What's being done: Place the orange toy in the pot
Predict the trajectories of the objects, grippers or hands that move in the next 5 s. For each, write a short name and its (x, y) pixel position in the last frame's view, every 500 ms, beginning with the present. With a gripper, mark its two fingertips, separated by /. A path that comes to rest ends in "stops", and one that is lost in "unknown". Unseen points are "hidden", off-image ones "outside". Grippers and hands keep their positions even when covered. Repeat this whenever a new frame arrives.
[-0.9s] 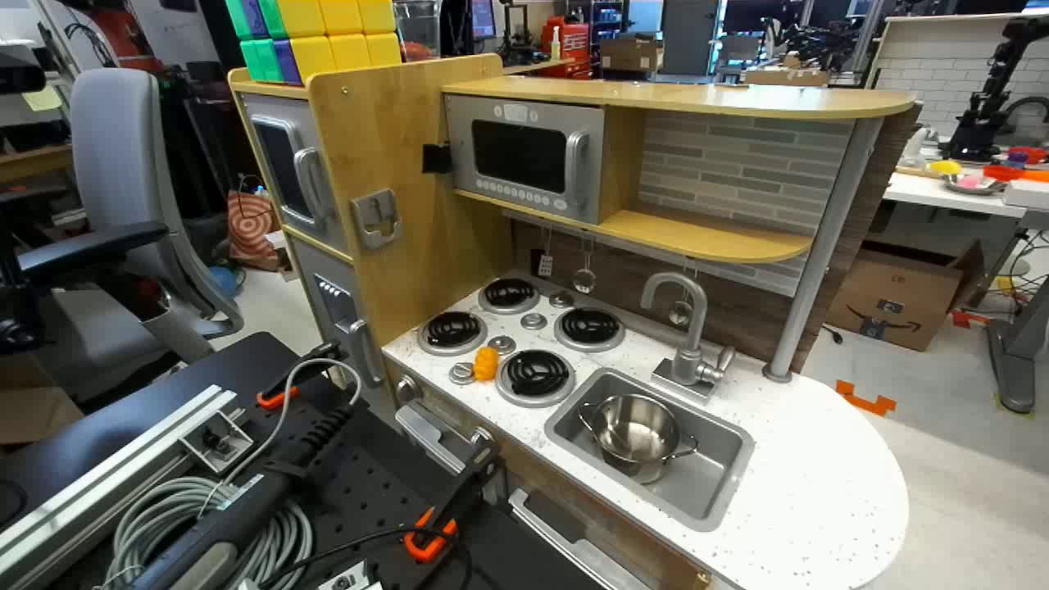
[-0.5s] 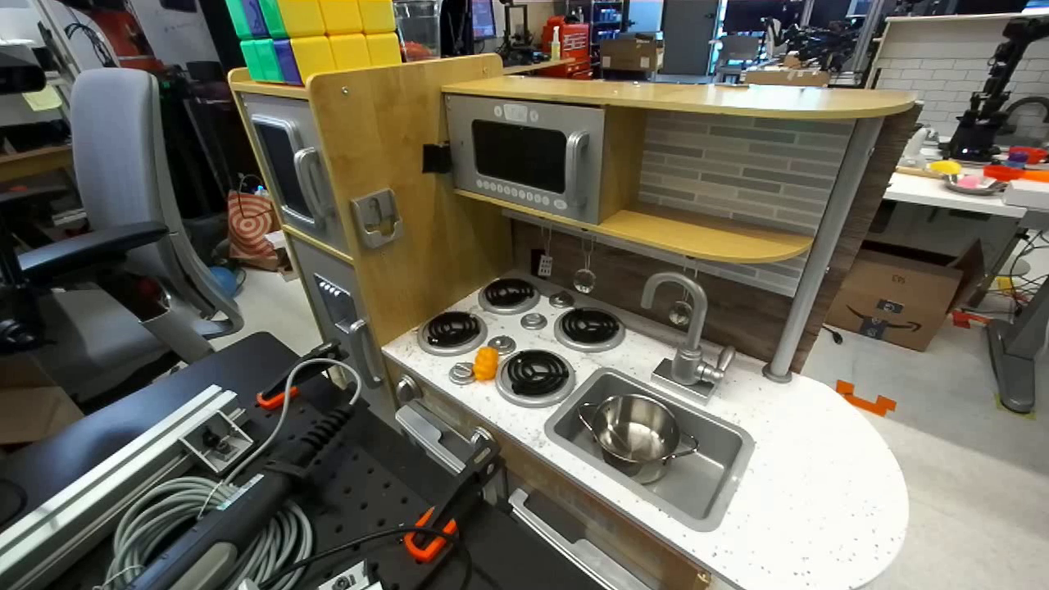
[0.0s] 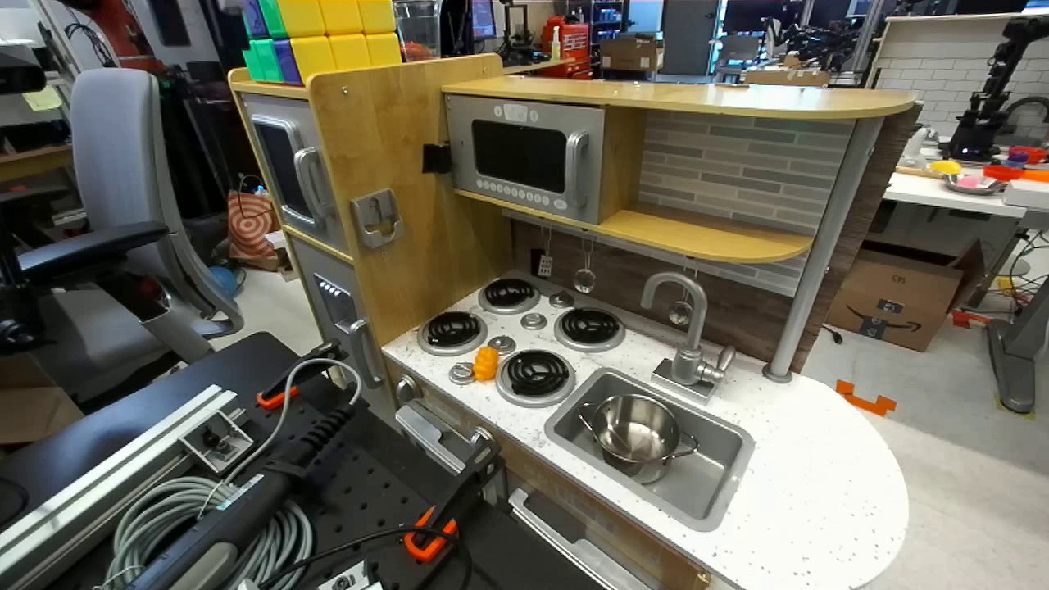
gripper: (235, 46)/(179, 44) (405, 164)/(368, 145) (455, 179)/(416, 164) (461, 216)/(398, 204) (440, 272)/(358, 265) (471, 250)/(400, 247) (475, 255)/(421, 252) (497, 289)/(447, 286) (527, 331)/(474, 332) (503, 352)/(451, 349) (497, 358)/(446, 353)

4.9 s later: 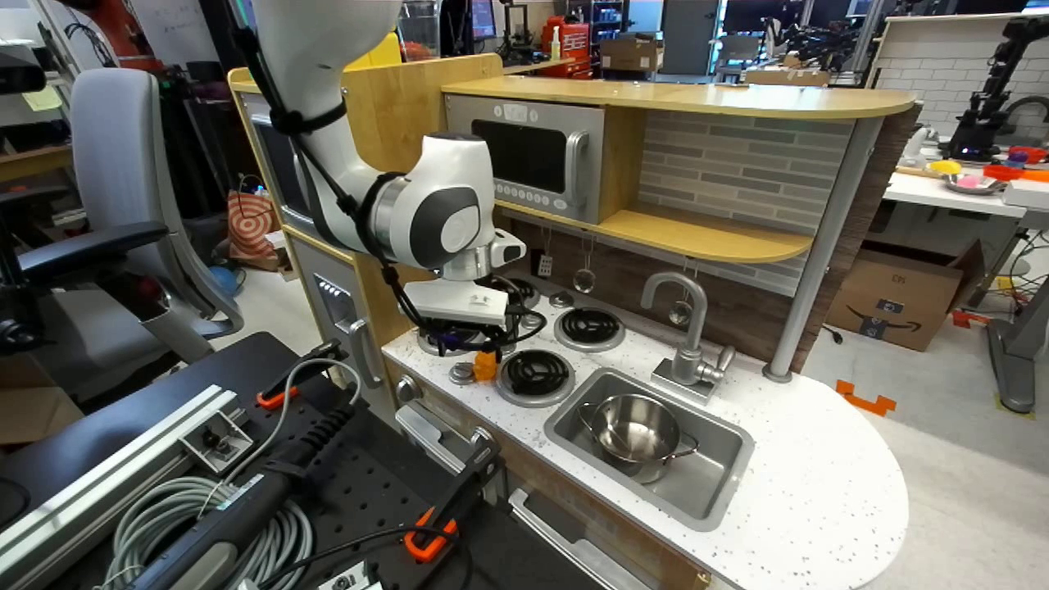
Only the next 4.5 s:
orange toy: (485, 364) (485, 364) (484, 363) (487, 359) (526, 354) (571, 384) (590, 399) (618, 411) (626, 418) (628, 421)
gripper: (497, 358)/(446, 353) (502, 353)/(452, 348) (499, 359)/(453, 355) (496, 355)/(475, 353) (534, 347)/(515, 342) (593, 387)/(573, 376) (610, 405)/(595, 388) (639, 423)/(630, 403) (651, 430)/(645, 409) (649, 444)/(642, 422)

